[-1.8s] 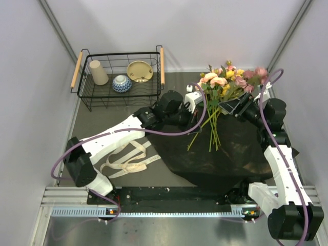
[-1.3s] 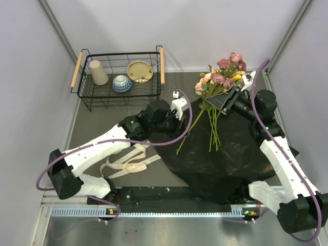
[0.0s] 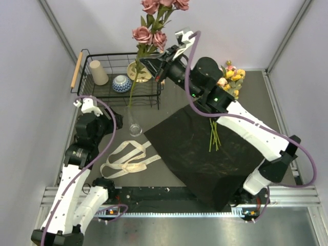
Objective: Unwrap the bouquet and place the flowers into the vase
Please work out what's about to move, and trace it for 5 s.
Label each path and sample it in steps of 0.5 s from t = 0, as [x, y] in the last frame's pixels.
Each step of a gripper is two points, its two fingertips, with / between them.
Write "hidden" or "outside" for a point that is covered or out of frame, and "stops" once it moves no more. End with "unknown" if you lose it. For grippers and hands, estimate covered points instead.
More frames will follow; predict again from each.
dusty pink rose stem: [149, 35] [135, 37] [128, 44] [122, 63] [120, 75] [122, 78] [120, 79] [112, 82] [107, 84] stops
robot's left gripper: [109, 120]/[122, 116] [119, 122]/[128, 120] [119, 122]/[128, 119] [120, 123]/[128, 120] [119, 123]/[127, 120] [118, 124]/[127, 121] [118, 126]/[129, 123] [126, 126]/[137, 124] [132, 128]/[142, 126] [136, 129]/[145, 128] [135, 133]/[144, 132]
robot's right gripper: [140, 58]/[140, 58] [128, 62]/[128, 62] [123, 70]/[123, 70] [121, 89]/[121, 89] [122, 100]/[122, 100] [123, 101]/[124, 100] [122, 110]/[136, 99] [180, 106]/[196, 102] [208, 115]/[210, 115] [204, 106]/[208, 106] [206, 106]/[209, 106]

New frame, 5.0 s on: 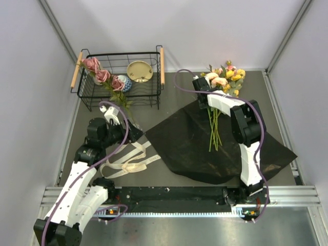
peach peony stem: [215, 96] [215, 95] [187, 79] [159, 63] [135, 47] [125, 51] [114, 54] [108, 60] [113, 66] [110, 67] [110, 71]
robot's left gripper: [135, 133]/[144, 132] [128, 135]/[139, 132] [125, 133]/[135, 129] [126, 135]/[136, 131] [124, 138]/[135, 134] [120, 142]/[133, 137] [120, 142]/[133, 137] [119, 142]/[133, 137] [120, 141]/[133, 136] [119, 138]/[133, 133] [118, 138]/[131, 133]
robot's right gripper: [206, 106]/[209, 106] [207, 101]/[207, 101] [208, 85]/[208, 85] [165, 83]/[165, 83] [127, 76]/[127, 76] [115, 71]/[115, 71] [111, 76]/[111, 76] [113, 77]/[113, 77] [117, 83]/[117, 83] [116, 82]/[116, 82] [114, 87]/[114, 87]

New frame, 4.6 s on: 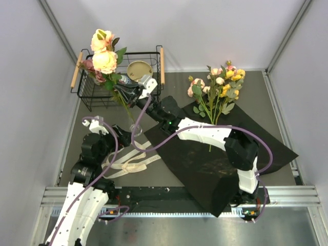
peach peony stem: [109, 68] [110, 72] [117, 78] [120, 80] [122, 83] [125, 84] [128, 83] stops
robot's right gripper: [114, 84]/[114, 84] [116, 90]/[116, 90] [121, 95]/[121, 95] [123, 99]/[123, 99] [125, 101]/[125, 101] [123, 111]/[136, 100] [167, 102]/[184, 96] [206, 117]/[213, 117] [210, 116]/[212, 116] [209, 115]/[211, 115] [207, 115]/[208, 115]

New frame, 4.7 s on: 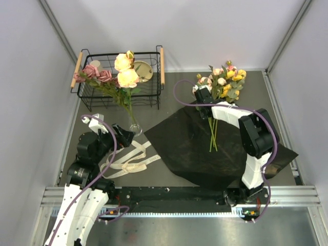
peach peony stem: [206, 100] [205, 100] [205, 100] [207, 77] [184, 49] [140, 45] [106, 63] [99, 68] [95, 70] [98, 72] [102, 75]
robot's right gripper: [208, 115]/[208, 114] [206, 114]/[208, 114] [206, 115]/[208, 115] [209, 107]/[209, 107] [188, 80]/[188, 80] [139, 76]/[139, 76] [113, 90]/[113, 90] [108, 92]/[108, 92] [109, 90]/[109, 90] [113, 92]/[113, 92] [116, 96]/[116, 96]

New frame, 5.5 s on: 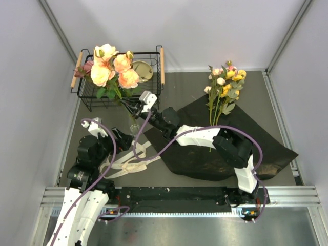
dusty pink rose stem: [103, 84] [104, 83] [105, 82] [105, 82] [103, 85] [103, 94] stops
peach peony stem: [107, 77] [110, 82] [114, 85] [117, 91] [118, 99] [126, 99] stops
cream rose spray: [215, 96] [215, 96] [215, 96] [215, 96] [215, 96] [215, 96] [215, 96] [215, 96] [215, 96] [215, 89] [218, 65]
robot's right gripper: [119, 99]/[119, 99] [121, 103]/[121, 103] [124, 106]/[124, 106] [126, 110]/[126, 110] [125, 112]/[127, 109] [125, 119]/[132, 110] [142, 120]/[151, 111] [206, 104]/[218, 104] [211, 111]/[216, 112] [210, 110]/[210, 110] [219, 70]/[219, 70]

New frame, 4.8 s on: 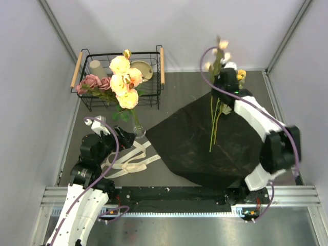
dusty pink rose stem: [102, 93] [102, 93] [102, 93] [102, 93] [102, 93] [102, 93] [102, 93] [102, 93] [103, 93] [105, 91] [107, 85]
cream rose spray: [216, 75] [220, 44] [185, 45] [171, 47] [162, 49] [154, 53] [149, 64] [146, 75] [145, 85] [144, 92] [146, 96]
robot's right gripper: [212, 91]/[212, 91] [198, 68]/[198, 68] [162, 69]/[162, 69] [147, 74]/[147, 74] [142, 73]/[142, 73] [136, 79]/[136, 79] [137, 90]/[137, 90] [135, 98]/[135, 98] [135, 105]/[135, 105] [134, 111]/[134, 111] [134, 111]/[135, 111]

